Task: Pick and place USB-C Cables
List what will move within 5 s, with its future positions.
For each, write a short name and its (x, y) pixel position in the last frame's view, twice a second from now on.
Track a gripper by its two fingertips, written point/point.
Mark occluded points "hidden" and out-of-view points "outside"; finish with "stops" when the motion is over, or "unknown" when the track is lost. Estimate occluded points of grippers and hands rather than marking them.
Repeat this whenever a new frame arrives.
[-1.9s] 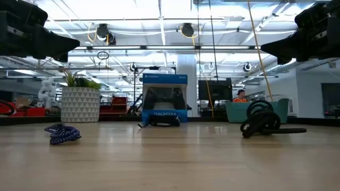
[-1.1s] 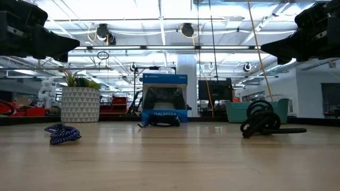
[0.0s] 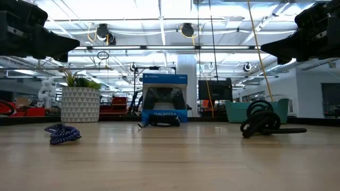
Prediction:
robot's left gripper: (92, 46)/(91, 45) (92, 46)/(91, 45) (92, 45)/(91, 45) (92, 47)/(92, 47) (95, 17)/(95, 17) outside outside outside outside outside outside
robot's right gripper: (264, 52)/(264, 52) (265, 52)/(265, 52) (264, 52)/(264, 52) (264, 52)/(264, 52) (264, 52)/(264, 52) (265, 52)/(265, 52) (265, 52)/(265, 52) (265, 52)/(265, 52) (264, 52)/(264, 52) (264, 52)/(264, 52) (262, 30)/(262, 30)

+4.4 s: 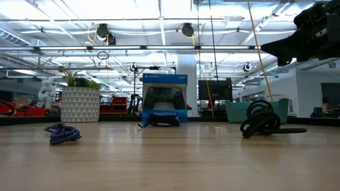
robot's left gripper: outside outside outside outside outside outside outside (120, 21)/(120, 20) (103, 70)/(97, 68) (95, 107)/(81, 107) (96, 119)/(79, 121)
robot's right gripper: (264, 52)/(264, 52) (262, 41)/(262, 41) outside outside outside (235, 5)/(235, 5) (240, 4)/(240, 4) (249, 8)/(249, 8) (244, 3)/(244, 3) (243, 1)/(243, 1) (242, 4)/(242, 5)

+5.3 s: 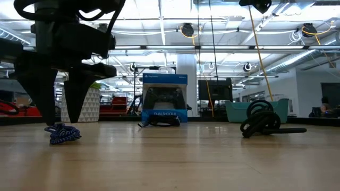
blue braided cable: (63, 134) (63, 134) (62, 134) (68, 118) (93, 78) (110, 17) hidden (158, 2) (168, 6) (192, 9) (209, 10)
robot's left gripper: (96, 119)/(79, 121) (96, 119)/(77, 123) (93, 128)/(77, 132) (85, 130)/(82, 131) (112, 86)/(109, 86) (132, 9)/(132, 8) outside outside outside outside (216, 0)/outside
robot's right gripper: (241, 4)/(241, 4) (241, 4)/(241, 4) (241, 3)/(241, 3) (241, 3)/(241, 3) (239, 7)/(239, 7) (222, 7)/(222, 7) (220, 1)/(220, 1) outside outside outside outside

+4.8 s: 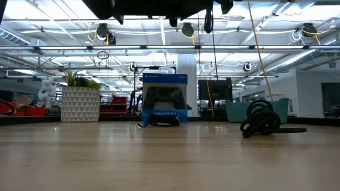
blue braided cable: (209, 11) (209, 8) (209, 6) (209, 6) (209, 6) (208, 6) (209, 6) (210, 7) (213, 9) (227, 12) (236, 24)
robot's left gripper: (215, 3)/(216, 2) outside outside outside outside outside outside outside outside (141, 0)/outside outside
robot's right gripper: outside outside outside outside outside outside outside outside outside (221, 6)/(221, 7) (230, 20)/(230, 21)

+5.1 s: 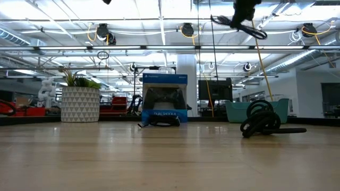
blue braided cable: (238, 27) (249, 50) (249, 55) (251, 60) (253, 66) (254, 76) (255, 91) (256, 102) hidden hidden hidden
robot's right gripper: (234, 28)/(234, 29) (247, 51)/(247, 52) (246, 55)/(246, 56) (247, 61)/(247, 61) (250, 64)/(250, 64) (250, 71)/(250, 71) (254, 88)/(254, 88) (254, 104)/(255, 104) (253, 111)/(253, 111) (254, 108)/(255, 107) (265, 83)/(266, 83)

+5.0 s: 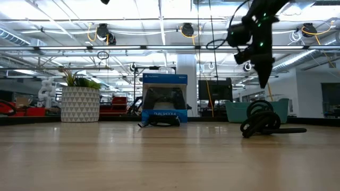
robot's right gripper: (265, 83)/(266, 83) (296, 60)/(296, 61) (281, 28)/(281, 32) outside/(251, 4) outside outside/(222, 1) outside (235, 14)/(232, 16) (254, 58)/(245, 60) (285, 105)/(264, 106) (291, 113)/(267, 113)

